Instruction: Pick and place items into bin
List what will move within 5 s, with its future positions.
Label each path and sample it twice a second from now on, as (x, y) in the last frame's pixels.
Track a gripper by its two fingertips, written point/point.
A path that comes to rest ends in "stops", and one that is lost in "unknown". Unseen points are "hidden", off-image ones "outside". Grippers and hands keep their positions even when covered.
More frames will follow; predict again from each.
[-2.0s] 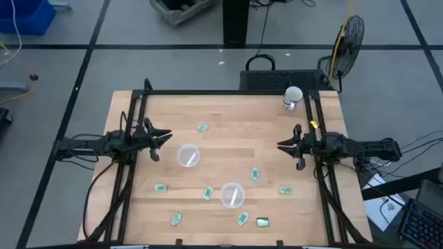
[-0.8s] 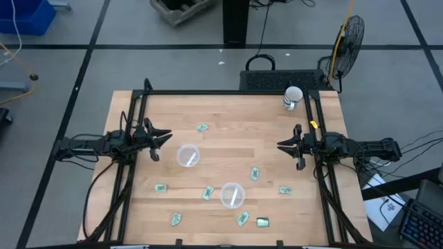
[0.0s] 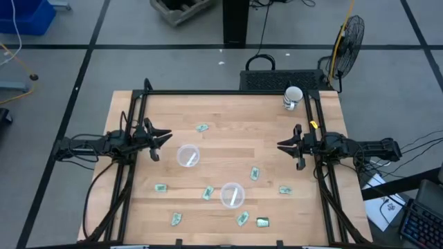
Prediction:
robot's left gripper: (172, 131)/(173, 135) (172, 131)/(173, 135) (172, 131)/(173, 135) (172, 131)/(173, 135) (172, 131)/(173, 135) (172, 131)/(173, 135) (172, 131)/(173, 135) (172, 131)/(173, 135) (171, 131)/(172, 134) (169, 125)/(171, 129) (171, 117)/(172, 120)
robot's right gripper: (277, 148)/(277, 146) (277, 148)/(277, 146) (277, 148)/(277, 146) (277, 148)/(277, 146) (277, 148)/(277, 146) (277, 148)/(277, 146) (277, 148)/(277, 146) (277, 148)/(277, 145) (279, 146)/(279, 143) (278, 143)/(278, 140) (272, 134)/(272, 131)

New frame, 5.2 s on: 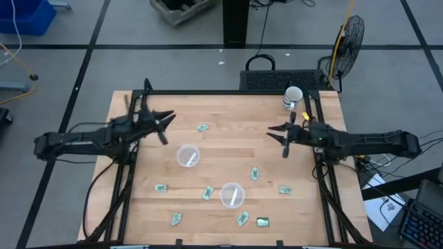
robot's left gripper: (175, 111)/(177, 114) (193, 108)/(195, 111) (199, 118)/(202, 120) (203, 123)/(205, 126) (202, 125)/(203, 128) (201, 124)/(204, 131) (197, 125)/(201, 131) (195, 126)/(199, 132) (192, 122)/(196, 128) (193, 125)/(197, 128) (195, 126)/(199, 130)

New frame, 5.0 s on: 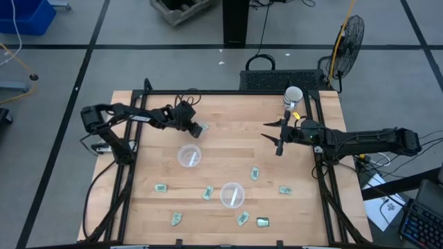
green wrapped candy: (202, 128) (202, 128) (203, 128) (203, 131) (203, 137) (203, 137) (203, 136) (203, 133) (202, 129) (193, 147) hidden
robot's left gripper: (195, 126)/(199, 130) (194, 130)/(199, 133) (195, 133)/(199, 136) (197, 134)/(197, 134) (196, 126)/(196, 126) (201, 126)/(203, 130) (203, 132)/(206, 137) (204, 132)/(205, 134) (206, 127)/(206, 127) (195, 152)/(195, 153) (194, 155)/(195, 157)

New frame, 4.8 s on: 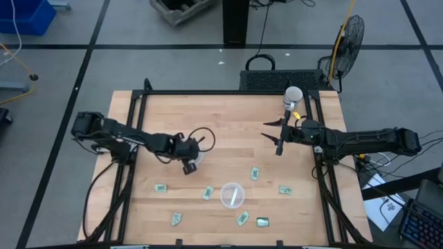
green wrapped candy: (285, 190) (285, 190) (285, 190) (285, 190) (285, 190) (285, 190) (285, 190) hidden hidden (250, 170) (235, 185)
robot's left gripper: (193, 155)/(193, 155) (194, 154)/(195, 158) (202, 142)/(203, 147) (198, 126)/(200, 131) (197, 126)/(199, 131) (197, 126)/(199, 131) (197, 126)/(199, 131) (197, 126)/(199, 131) (197, 126)/(199, 131) (200, 125)/(202, 130) (200, 121)/(202, 125)
robot's right gripper: (261, 132)/(263, 124) (261, 132)/(263, 124) (261, 145)/(260, 136) (247, 162)/(246, 153) (274, 183)/(273, 176) (288, 193)/(290, 187) (288, 193)/(291, 186) (289, 190)/(290, 186) (277, 190)/(277, 190) (249, 170)/(249, 169) (237, 183)/(237, 183)

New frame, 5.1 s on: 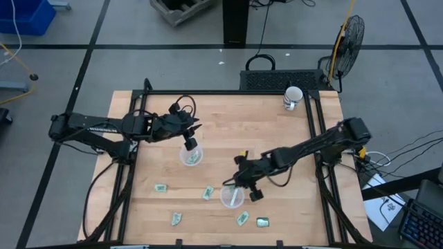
green wrapped candy: (233, 187) hidden (236, 197) (236, 197) (236, 197) (236, 197) (236, 197) (236, 197) (236, 197) hidden (236, 197)
green wrapped candy: hidden hidden hidden (255, 174) (255, 174) (255, 172) (251, 172) (243, 178) (237, 186) hidden hidden
robot's right gripper: (235, 186)/(235, 186) (236, 193)/(235, 193) (235, 191)/(232, 187) (253, 174)/(252, 170) (255, 174)/(254, 167) (256, 173)/(256, 166) (252, 171)/(252, 170) (240, 178)/(240, 177) (233, 194)/(233, 193) (236, 194)/(235, 193) (236, 193)/(233, 188)

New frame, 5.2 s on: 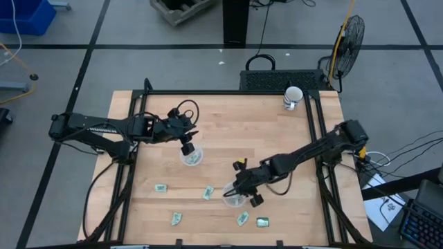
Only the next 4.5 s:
green wrapped candy: (161, 187) hidden hidden (161, 187) (161, 187) (161, 187) (162, 188) (173, 175) (184, 160) (191, 150)
robot's left gripper: (197, 127)/(198, 131) (170, 152)/(172, 156) (157, 176)/(160, 179) (157, 184)/(159, 187) (153, 182)/(155, 185) (157, 183)/(159, 187) (158, 185)/(158, 185) (170, 181)/(170, 181) (186, 147)/(186, 147) (189, 149)/(189, 149)
robot's right gripper: (236, 192)/(234, 186) (243, 182)/(241, 177) (242, 163)/(240, 159) (239, 165)/(238, 160) stops

